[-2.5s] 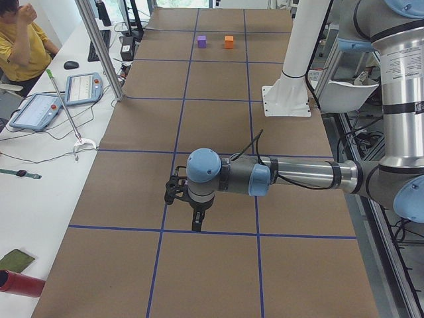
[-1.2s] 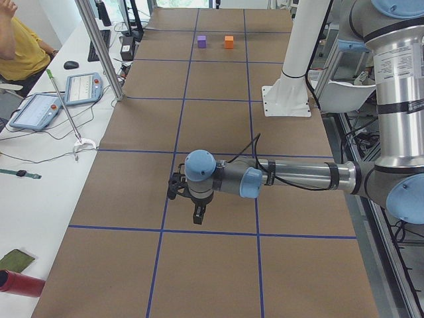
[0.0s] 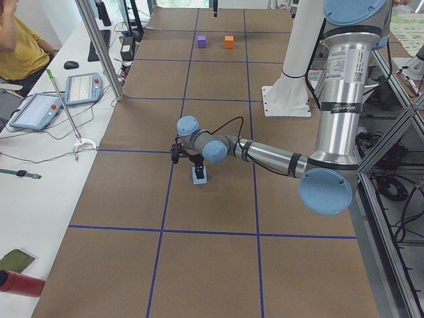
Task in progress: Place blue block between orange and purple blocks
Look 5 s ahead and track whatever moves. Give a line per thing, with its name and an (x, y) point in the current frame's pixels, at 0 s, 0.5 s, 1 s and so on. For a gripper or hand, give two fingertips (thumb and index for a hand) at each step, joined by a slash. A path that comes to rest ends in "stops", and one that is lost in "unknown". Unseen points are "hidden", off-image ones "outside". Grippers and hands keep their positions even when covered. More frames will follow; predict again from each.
light blue block: (199, 175) (199, 175) (196, 163) (194, 138) (201, 99) (207, 88) (211, 79) (211, 81) (211, 82) hidden hidden
hand on the left: (8, 2)/(13, 1) (15, 10)/(20, 11) (29, 41)/(34, 42) (43, 75)/(47, 77) stops
robot's left gripper: (202, 178)/(202, 162) (200, 181)/(200, 165) (198, 176)/(198, 166) (190, 140)/(190, 132) (202, 98)/(201, 92) (208, 79)/(208, 74) (212, 80)/(212, 76) (211, 81)/(211, 72) (203, 79)/(204, 69) (198, 103)/(200, 90) (197, 112)/(199, 99)
robot's right gripper: (216, 17)/(217, 13) (216, 17)/(217, 13) (216, 17)/(217, 13) (217, 17)/(217, 14) (217, 17)/(217, 14) (217, 17)/(217, 15) (216, 18)/(216, 16) (211, 20)/(210, 18) (202, 31)/(202, 27) (201, 52)/(202, 47) (207, 73)/(207, 67)

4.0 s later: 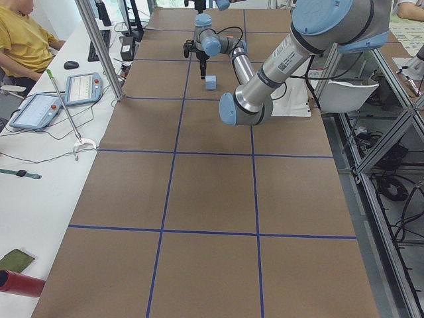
light blue block: (211, 82) hidden hidden hidden hidden hidden hidden hidden (213, 30) (213, 33) (214, 36)
hand on the left: (41, 75)/(45, 77) (41, 75)/(45, 77) (41, 75)/(45, 77) (41, 75)/(45, 77) (41, 76)/(44, 78) (39, 78)/(43, 80) (38, 80)/(42, 82) (37, 80)/(40, 83) (35, 80)/(37, 83) (35, 78)/(38, 82) (37, 76)/(40, 80)
hand on the right: outside outside outside outside outside outside (52, 52)/(54, 56) (27, 33)/(23, 35) (4, 11)/(1, 7) stops
robot's left gripper: (203, 80)/(203, 69) (198, 103)/(200, 91) (197, 112)/(199, 99) stops
robot's right gripper: (201, 31)/(202, 28) (201, 53)/(202, 48) (207, 74)/(207, 67) (209, 80)/(209, 73) (210, 83)/(210, 75) (210, 83)/(210, 78) (206, 70)/(206, 67) (202, 44)/(203, 41) (210, 29)/(211, 27) (213, 31)/(214, 29) (214, 36)/(215, 33)

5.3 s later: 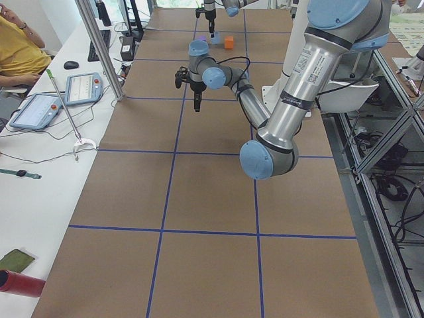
hand on the left: (37, 76)/(40, 79) (37, 77)/(39, 80) (39, 74)/(41, 77) (42, 67)/(45, 71) (45, 61)/(49, 65) (47, 58)/(51, 62) (50, 56)/(53, 59) (52, 53)/(55, 56) (51, 51)/(55, 54) (51, 48)/(56, 53) (50, 44)/(56, 50)
hand on the right: (3, 11)/(0, 7) (3, 11)/(0, 7) (15, 22)/(14, 19) (35, 38)/(36, 39) (52, 53)/(56, 56) (53, 51)/(56, 54) (53, 50)/(56, 53) (53, 48)/(56, 52) (53, 48)/(56, 51) (52, 47)/(55, 51) (50, 50)/(53, 55)
robot's left gripper: (197, 112)/(199, 99) (197, 111)/(199, 98) (198, 109)/(200, 96) (198, 109)/(200, 96) (198, 109)/(200, 96) (198, 109)/(200, 96) (197, 114)/(199, 101) (188, 137)/(193, 124) (169, 184)/(178, 166) (165, 205)/(175, 184) (164, 202)/(175, 182)
robot's right gripper: (214, 37)/(214, 34) (213, 39)/(214, 36) (214, 40)/(214, 36) (213, 41)/(213, 37) (210, 32)/(211, 26) (207, 20)/(209, 15) (205, 6)/(207, 1) (206, 1)/outside (207, 4)/outside (207, 7)/(208, 1) (207, 8)/(208, 3)

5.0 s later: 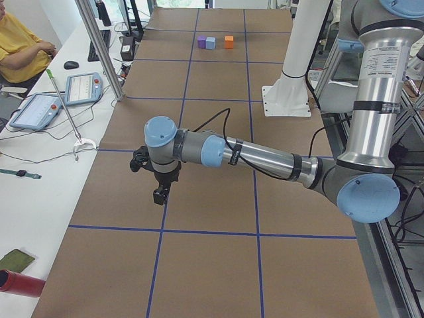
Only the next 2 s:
hand on the left: (50, 44)/(56, 50) (51, 47)/(56, 51) (52, 49)/(57, 53) (52, 54)/(57, 56) (52, 58)/(56, 60)
hand on the right: (50, 50)/(53, 55) (46, 48)/(46, 53) (41, 46)/(39, 51) stops
robot's left gripper: (164, 202)/(175, 182) (163, 198)/(174, 177) (162, 189)/(174, 170) (164, 183)/(177, 164) (165, 183)/(178, 164)

